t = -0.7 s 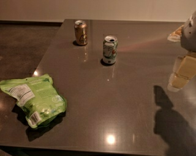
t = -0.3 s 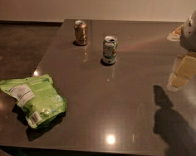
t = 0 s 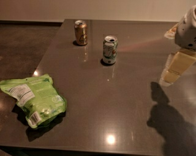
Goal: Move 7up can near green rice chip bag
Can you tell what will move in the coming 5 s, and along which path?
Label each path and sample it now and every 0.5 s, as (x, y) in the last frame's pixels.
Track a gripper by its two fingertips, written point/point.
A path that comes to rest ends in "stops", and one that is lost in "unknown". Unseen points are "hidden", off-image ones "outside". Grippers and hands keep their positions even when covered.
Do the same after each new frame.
white and green 7up can: (110, 50) (110, 50) (110, 50) (110, 50) (110, 50) (110, 50) (110, 49) (106, 48) (94, 51) (84, 58) (78, 64)
robot gripper: (164, 83)/(166, 36) (144, 72)/(156, 33) (131, 62)/(150, 32) (120, 53)/(139, 29) (110, 51)/(130, 29) (103, 51)/(119, 33) (102, 50)/(111, 37) (99, 48)/(105, 38) (87, 53)/(93, 40) (77, 60)/(83, 45) (71, 67)/(77, 51)

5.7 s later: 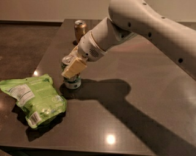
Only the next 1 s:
robot gripper: (64, 75)/(70, 58) (64, 78)/(70, 56) (66, 85)/(72, 51)

